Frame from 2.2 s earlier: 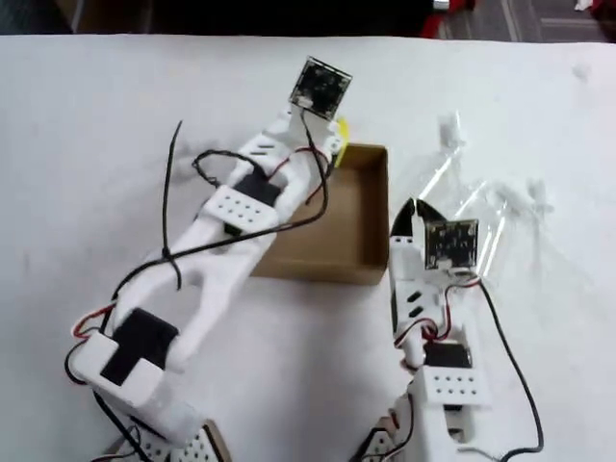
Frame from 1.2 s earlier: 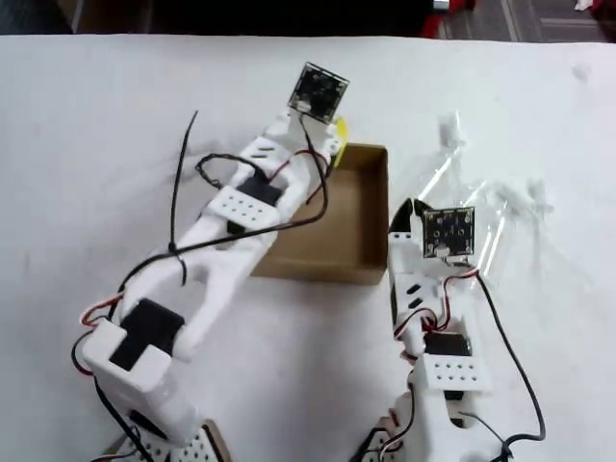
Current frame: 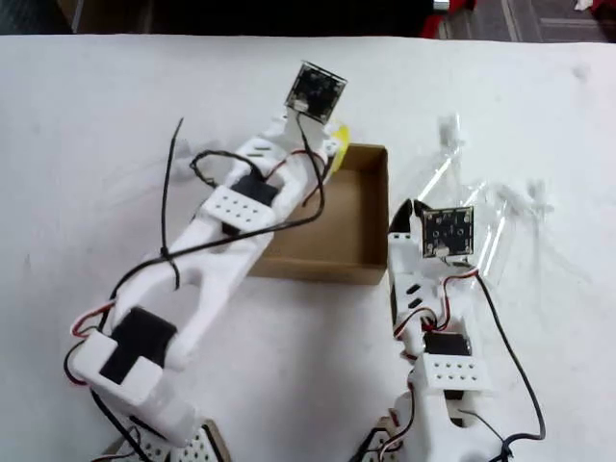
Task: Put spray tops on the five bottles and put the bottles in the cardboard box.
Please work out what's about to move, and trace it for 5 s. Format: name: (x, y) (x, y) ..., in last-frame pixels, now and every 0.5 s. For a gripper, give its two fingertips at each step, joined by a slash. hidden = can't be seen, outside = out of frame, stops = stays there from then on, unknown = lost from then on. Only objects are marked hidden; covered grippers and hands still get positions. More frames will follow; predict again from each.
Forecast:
left gripper: (304, 117)/(345, 126) (293, 89)/(350, 99) (229, 60)/(296, 69) (163, 73)/(227, 84) (150, 148)/(193, 170) (144, 193)/(187, 211) (142, 201)/(197, 213) (140, 196)/(196, 212) (140, 194)/(197, 209) stops
right gripper: (409, 198)/(416, 199) (409, 198)/(416, 199) (409, 198)/(416, 199) (408, 198)/(415, 199) (406, 199)/(413, 200) (405, 196)/(412, 197) (406, 192)/(413, 193) (408, 186)/(416, 187) (425, 159)/(435, 160) (446, 134)/(459, 134) (450, 144)/(464, 146)

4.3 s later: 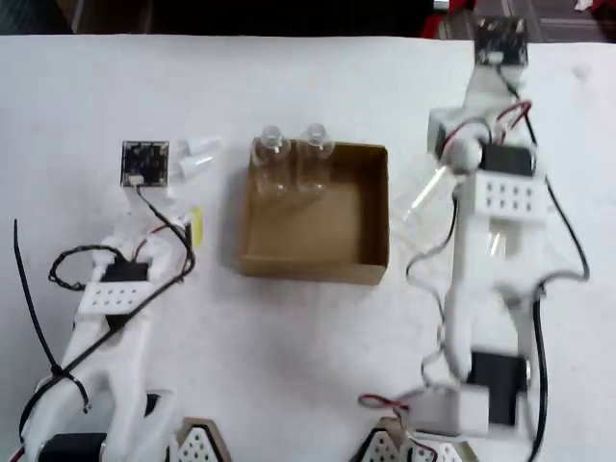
clear plastic bottle: (488, 241) hidden hidden hidden (549, 278) (588, 303) hidden hidden hidden hidden hidden
clear plastic bottle: (459, 221) (459, 221) (459, 221) (463, 231) (476, 269) hidden (499, 297) stops
clear plastic bottle: (427, 190) (429, 190) (430, 190) (437, 194) (461, 217) (475, 228) stops
white spray top with tube: hidden hidden hidden (450, 154) hidden hidden (524, 210) stops
white spray top with tube: hidden hidden hidden (539, 203) hidden hidden (554, 203) stops
right gripper: (445, 130)/(457, 130) (449, 140)/(462, 141) (453, 151)/(467, 153) (464, 165)/(479, 168) (500, 190)/(515, 194) (518, 197)/(532, 202) outside outside outside outside outside

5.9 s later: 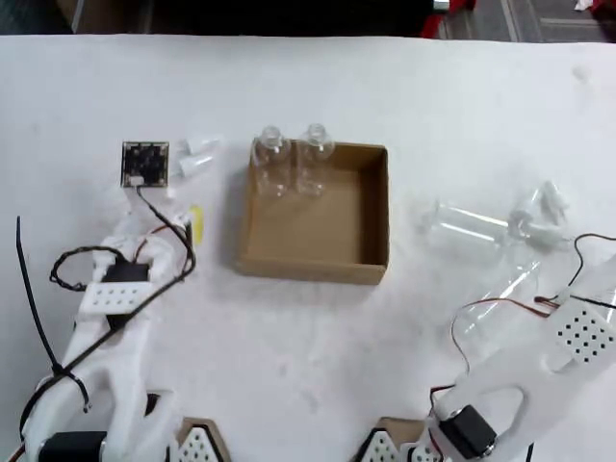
clear plastic bottle: (603, 313) hidden hidden (412, 171) (316, 177) (274, 218) (276, 226) hidden hidden hidden hidden
left gripper: (140, 191)/(195, 205) (126, 197)/(185, 209) (117, 205)/(177, 213) (158, 228)/(221, 244) (214, 247)/(284, 285) (216, 242)/(287, 277) (209, 233)/(282, 262) (202, 231)/(274, 255) (195, 229)/(266, 249) (191, 228)/(262, 244) (191, 228)/(262, 244)
right gripper: outside outside (552, 131)/(580, 135) (421, 81)/(447, 81) (299, 95)/(321, 90) (244, 150)/(265, 141) (259, 162)/(281, 151) (292, 145)/(314, 137) (325, 128)/(348, 124) (346, 120)/(369, 117) (349, 124)/(371, 122)

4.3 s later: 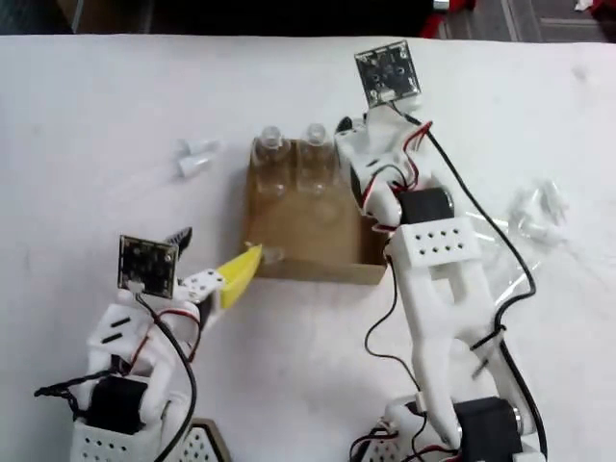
clear plastic bottle: (499, 297) (499, 297) (499, 297) (499, 297) (499, 297) (499, 297) (499, 297) (499, 297) (499, 294) (509, 279) (522, 261)
left gripper: (191, 228)/(262, 244) (191, 228)/(262, 244) (191, 228)/(262, 244) (191, 227)/(262, 244) (191, 226)/(262, 244) (192, 228)/(262, 244) (199, 230)/(264, 246) (199, 230)/(264, 246) (199, 230)/(264, 246) (202, 233)/(265, 249) (204, 236)/(267, 253)
right gripper: (345, 118)/(368, 115) (348, 123)/(370, 120) (351, 125)/(375, 123) (354, 121)/(382, 121) (394, 99)/(423, 98) (558, 188)/(587, 193) (535, 245)/(563, 255) (529, 245)/(557, 257) (523, 252)/(544, 263) (533, 233)/(552, 244) (548, 207)/(567, 217)

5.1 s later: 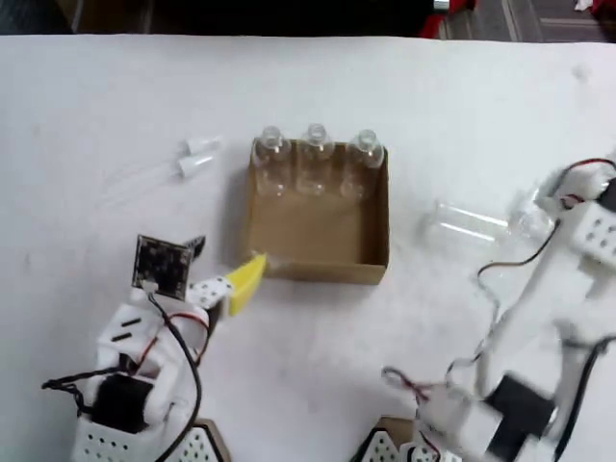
clear plastic bottle: (525, 258) (437, 243) (349, 227) (301, 238) (292, 248) (280, 256) (272, 255) (290, 226) (293, 218) stops
left gripper: (205, 237)/(268, 254) (215, 244)/(278, 270) (224, 252)/(289, 286) (226, 249)/(293, 283) (217, 243)/(287, 272) (211, 242)/(283, 269) stops
right gripper: (551, 202)/(570, 212) (447, 183)/(468, 185) (344, 164)/(365, 159) (282, 179)/(302, 171) (270, 198)/(289, 189) (256, 214)/(275, 202) (250, 214)/(270, 202) (268, 176)/(289, 167) (271, 174)/(293, 168) (271, 182)/(294, 176) (272, 183)/(297, 176)

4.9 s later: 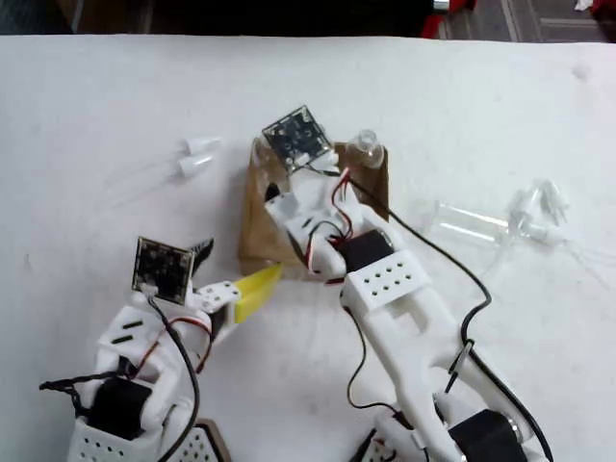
clear plastic bottle: (475, 229) (475, 229) (475, 229) (475, 229) (475, 229) (475, 229) (475, 227) (469, 233) (465, 232) (470, 219) (476, 203)
left gripper: (213, 239)/(282, 265) (213, 239)/(282, 265) (213, 239)/(282, 264) (214, 239)/(283, 264) (214, 239)/(284, 264) (214, 239)/(284, 264) (214, 239)/(284, 264) (214, 239)/(284, 264) (214, 239)/(284, 264) (228, 248)/(294, 280) (245, 261)/(306, 300)
right gripper: (271, 184)/(295, 177) (275, 181)/(302, 172) (346, 151)/(376, 145) (486, 142)/(515, 144) (526, 207)/(556, 219) (532, 214)/(558, 229) (523, 218)/(545, 239) (510, 221)/(529, 244) (507, 221)/(517, 241) (509, 198)/(519, 216) (511, 169)/(524, 186)

